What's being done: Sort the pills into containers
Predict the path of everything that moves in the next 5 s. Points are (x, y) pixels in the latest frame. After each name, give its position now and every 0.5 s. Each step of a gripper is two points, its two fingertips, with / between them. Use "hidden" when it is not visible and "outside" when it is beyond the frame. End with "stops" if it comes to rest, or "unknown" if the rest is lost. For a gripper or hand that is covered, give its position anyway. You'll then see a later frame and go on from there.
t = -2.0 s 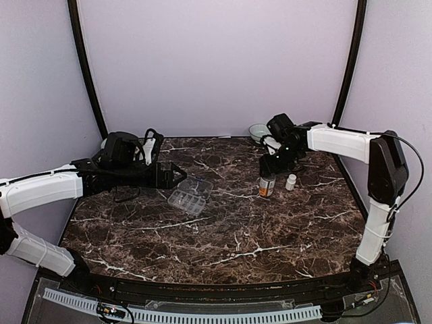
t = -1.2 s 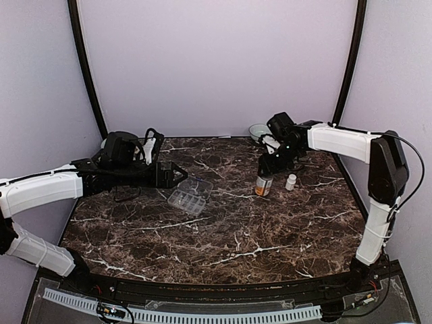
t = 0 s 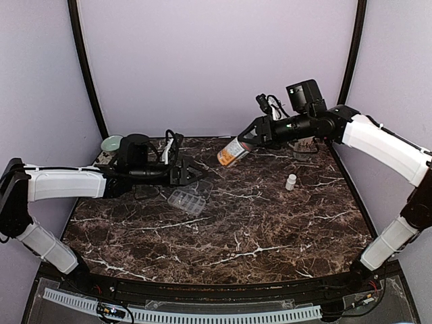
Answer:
orange-labelled pill bottle: (233, 152) (226, 151) (220, 150) (216, 148) (215, 144) (215, 146) (215, 150) (215, 155) (215, 158) (215, 157) (214, 154)
grey bottle cap with orange rim: (246, 142) (241, 142) (236, 141) (233, 140) (232, 136) (233, 138) (233, 143) (234, 153) stops
robot's left gripper: (195, 177)/(207, 174) (205, 167)/(212, 160) (210, 157)/(212, 150) (211, 154)/(211, 148) (211, 152)/(210, 149) (212, 154)/(210, 150) (213, 157)/(210, 154) (214, 163)/(209, 156) (212, 166)/(207, 158) (213, 165)/(208, 156) (211, 163)/(206, 154)
robot's right gripper: (239, 139)/(249, 142) (232, 132)/(241, 138) (227, 137)/(235, 143) (226, 131)/(232, 139) (225, 130)/(231, 138) (226, 132)/(231, 139) (231, 142)/(236, 143) (233, 157)/(238, 150) (230, 172)/(239, 158) (230, 172)/(241, 155) (241, 172)/(255, 154)

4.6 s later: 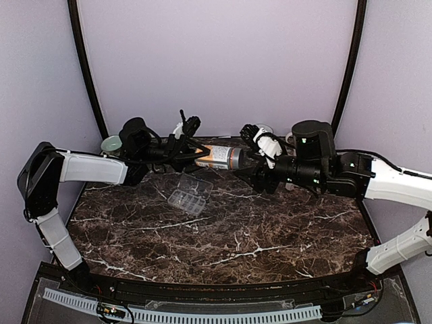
orange-labelled pill bottle: (215, 157) (213, 153) (212, 149) (211, 148) (210, 146) (211, 145) (211, 144) (210, 141) (210, 142) (212, 144) (213, 141)
grey bottle cap with orange rim: (236, 159) (234, 154) (232, 150) (231, 148) (231, 147) (231, 146) (231, 145) (230, 142) (230, 144) (232, 147) (234, 143)
robot's left gripper: (212, 163)/(208, 154) (210, 161)/(206, 153) (208, 153)/(204, 147) (204, 148)/(201, 144) (204, 149)/(202, 146) (205, 147)/(203, 144) (205, 146)/(203, 143) (205, 145)/(203, 141) (208, 146)/(203, 141) (210, 150)/(205, 144) (211, 146)/(206, 140)
robot's right gripper: (235, 172)/(248, 153) (241, 171)/(256, 154) (251, 148)/(263, 146) (242, 135)/(247, 149) (238, 136)/(241, 152) (234, 137)/(237, 153) (232, 136)/(234, 148) (230, 135)/(234, 144) (229, 141)/(237, 140) (230, 154)/(241, 142) (230, 156)/(243, 140)

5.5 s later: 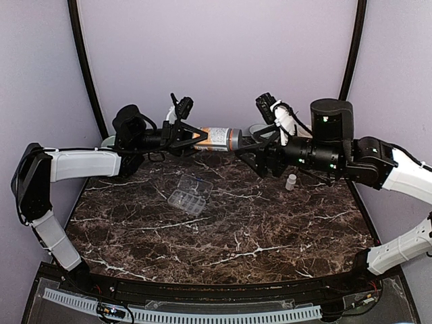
robot's right gripper: (236, 152)/(254, 135) (247, 125)/(259, 132) (238, 130)/(244, 146) (235, 136)/(240, 151) (233, 138)/(237, 149) (233, 141)/(239, 144) (234, 152)/(243, 142) (233, 158)/(243, 143) (240, 158)/(254, 137) (245, 154)/(262, 135) (255, 151)/(274, 139)

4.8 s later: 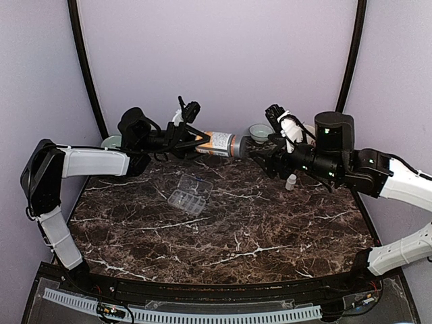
grey bottle cap with orange rim: (239, 146) (236, 142) (237, 147) (238, 145) (239, 144) (240, 143) (242, 143) (243, 143) (244, 143) (248, 140) (253, 137)
robot's right gripper: (251, 153)/(269, 137) (261, 130)/(276, 135) (246, 123)/(249, 141) (243, 129)/(246, 147) (240, 132)/(243, 150) (239, 135)/(241, 151) (239, 135)/(242, 145) (242, 143)/(248, 143) (245, 144)/(250, 141) (243, 147)/(250, 139) (251, 143)/(259, 134)

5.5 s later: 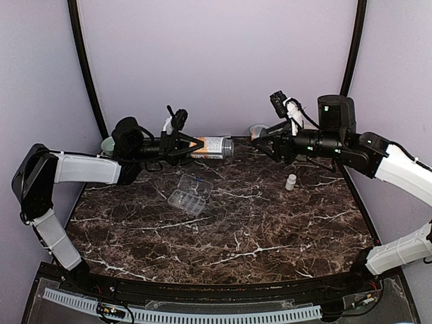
orange-labelled pill bottle: (211, 148) (196, 159) (183, 173) (179, 182) (175, 191) (171, 199) (170, 201) (171, 202) (172, 202) stops
robot's left gripper: (206, 151)/(202, 145) (190, 167)/(187, 162) (177, 177)/(175, 172) (174, 196)/(172, 191) (167, 199)/(166, 193) (165, 204)/(164, 198) (164, 205)/(163, 199) (164, 205)/(164, 199) (164, 205)/(165, 199) (165, 205)/(166, 200) (167, 205)/(169, 199)
robot's right gripper: (253, 142)/(262, 134) (253, 148)/(262, 140) (252, 145)/(262, 137) (248, 148)/(257, 141) stops

